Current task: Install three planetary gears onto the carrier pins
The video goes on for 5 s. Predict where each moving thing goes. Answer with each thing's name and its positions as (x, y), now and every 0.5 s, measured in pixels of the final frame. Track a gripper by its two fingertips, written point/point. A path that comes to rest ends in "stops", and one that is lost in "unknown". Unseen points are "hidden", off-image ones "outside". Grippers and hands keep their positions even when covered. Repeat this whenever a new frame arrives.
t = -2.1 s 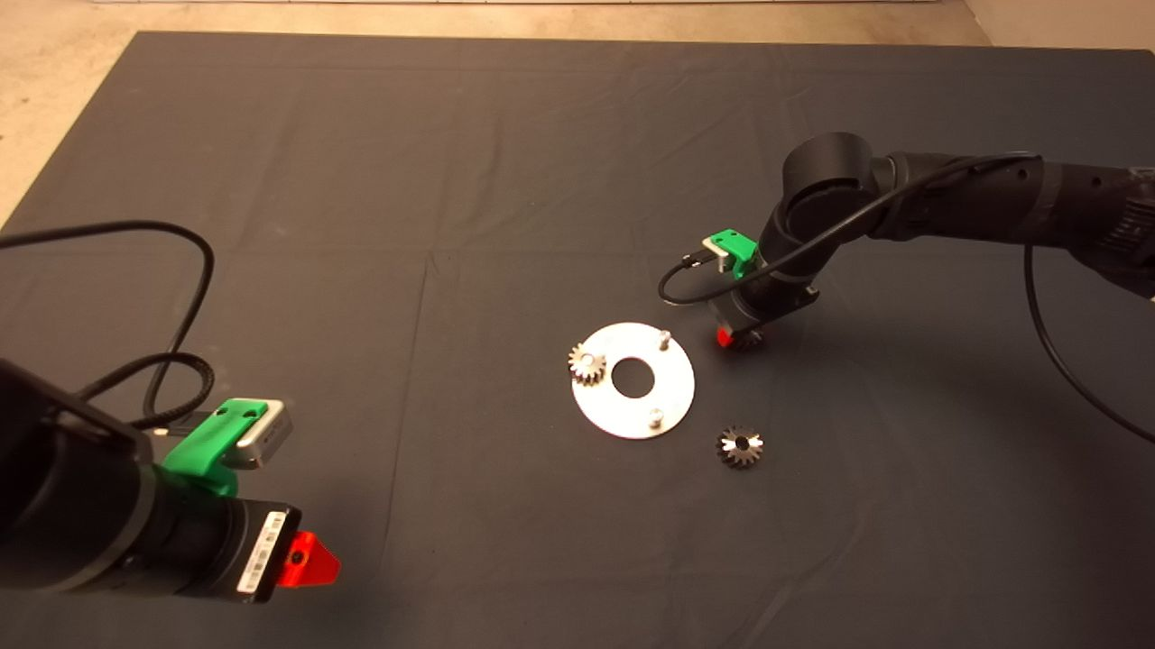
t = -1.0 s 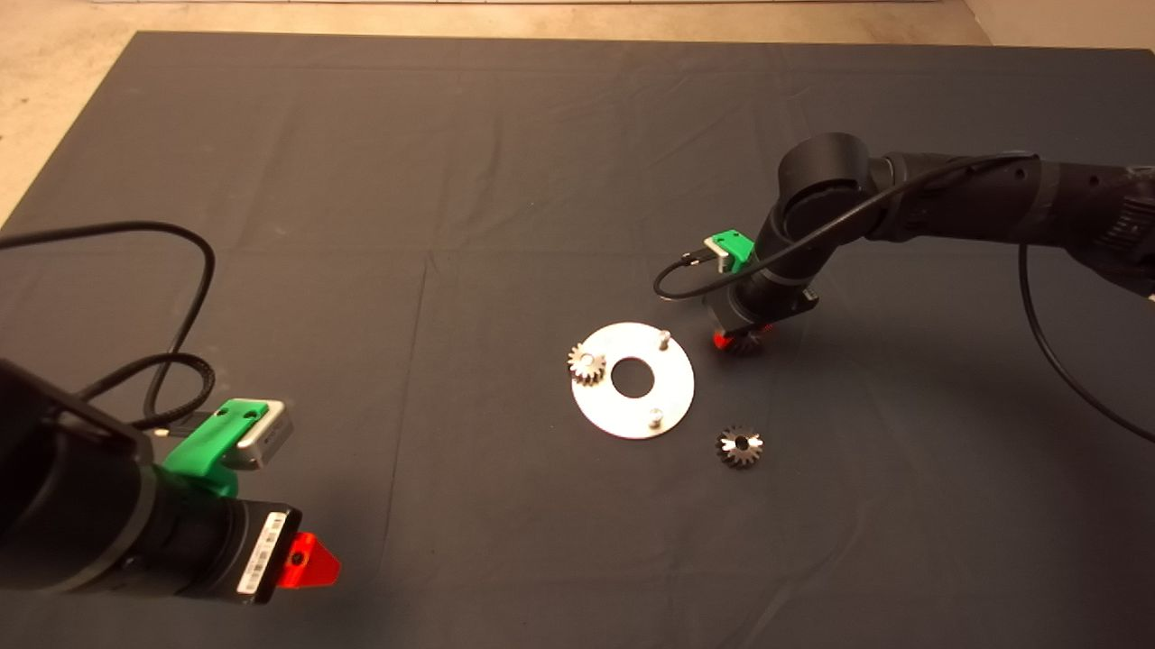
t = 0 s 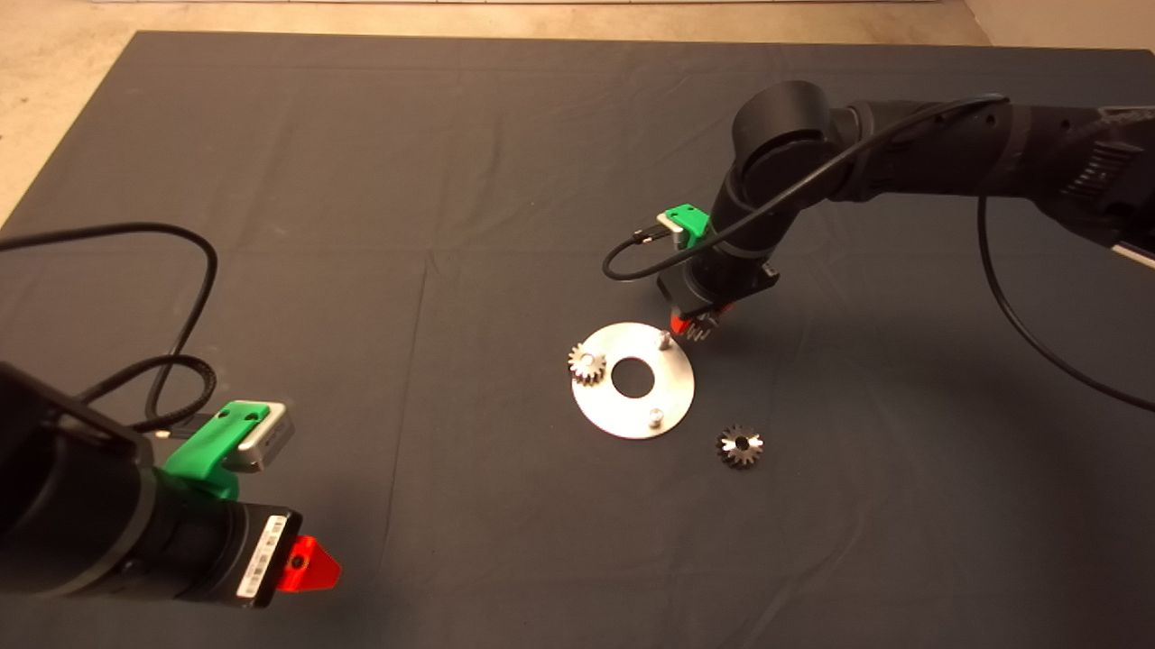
silver metal gear: (698, 324) (686, 324) (675, 325) (673, 327) (671, 332) (671, 330) (670, 331) (661, 335) stops
robot's right gripper: (681, 327)/(708, 317) (665, 326)/(692, 316) (658, 328)/(685, 317) (656, 329)/(683, 318) (653, 336)/(679, 325) (653, 335)/(680, 324) (650, 335)/(677, 324) stops

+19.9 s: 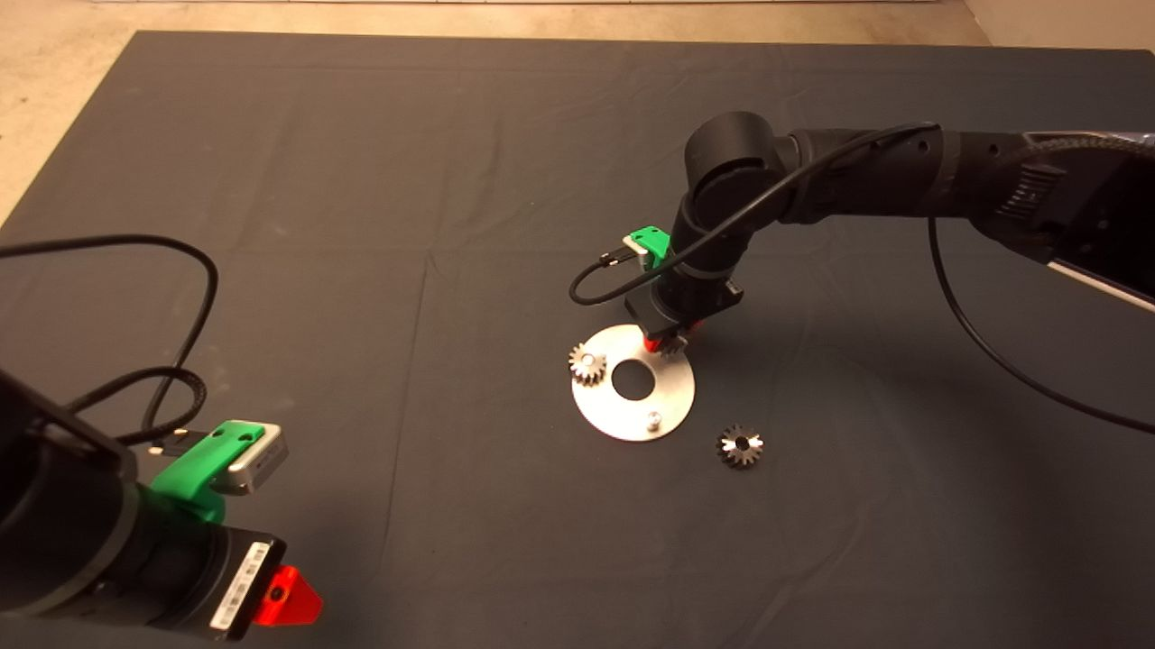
robot's left gripper: (195, 600)/(303, 613) (190, 604)/(300, 616) (191, 602)/(299, 615) (190, 603)/(299, 616) (191, 602)/(299, 617) (187, 602)/(295, 616) (184, 605)/(294, 618) (174, 617)/(287, 628) (169, 617)/(284, 628) stops
robot's right gripper: (652, 346)/(679, 335) (652, 347)/(681, 334) (649, 347)/(684, 333) (663, 305)/(707, 283) (727, 341)/(781, 315) (735, 376)/(797, 341) (752, 407)/(819, 362) (781, 475)/(850, 424) (811, 493)/(881, 440) (814, 500)/(867, 428) (791, 506)/(824, 417)

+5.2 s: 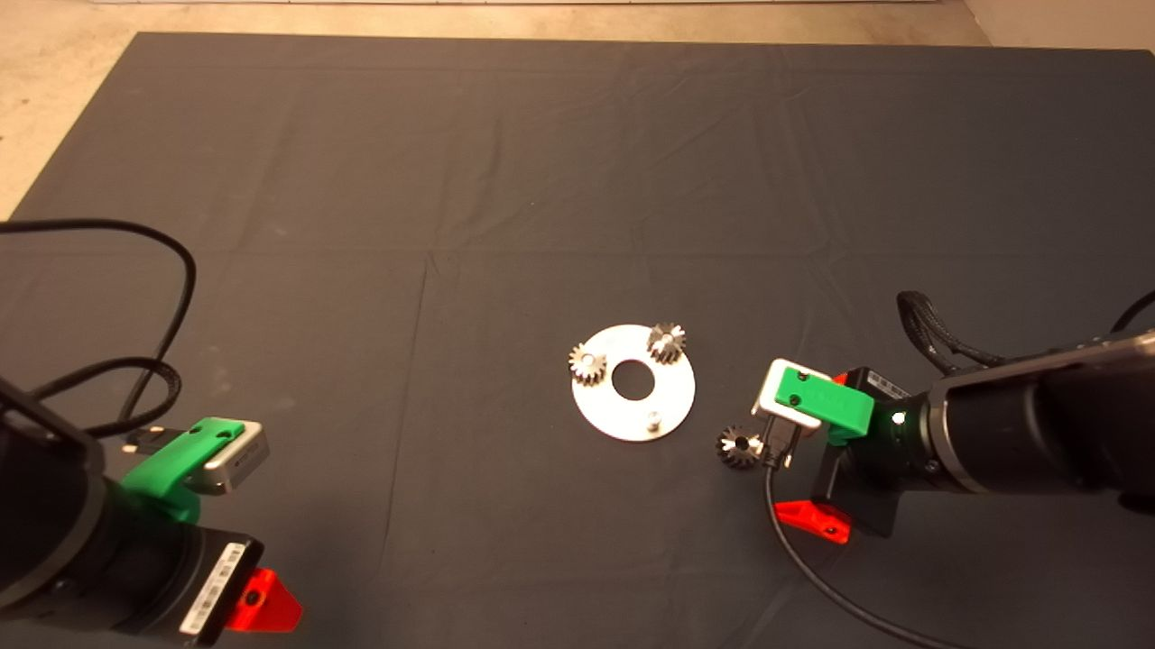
robot's right gripper: (771, 500)/(801, 408) (744, 492)/(776, 411) (733, 481)/(768, 407) (718, 498)/(751, 423) (717, 490)/(751, 420) (719, 482)/(750, 421) (720, 475)/(748, 422) (720, 466)/(746, 420) (719, 462)/(742, 422) (720, 457)/(741, 423) (722, 452)/(739, 424)

